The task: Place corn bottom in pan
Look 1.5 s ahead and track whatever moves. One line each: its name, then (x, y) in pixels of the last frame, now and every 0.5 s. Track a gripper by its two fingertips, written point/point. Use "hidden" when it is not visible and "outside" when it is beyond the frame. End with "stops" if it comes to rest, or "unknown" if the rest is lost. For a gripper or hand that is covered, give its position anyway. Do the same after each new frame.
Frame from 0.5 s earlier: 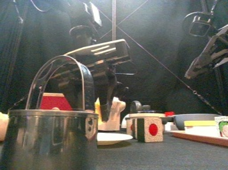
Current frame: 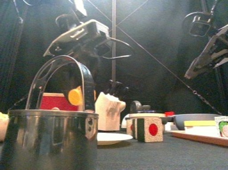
yellow toy corn piece: (82, 96) (40, 90) (26, 96) (12, 102)
left gripper: (88, 102)/(76, 101) (40, 98)/(36, 94) (24, 103)/(25, 100) (9, 108)/(14, 106)

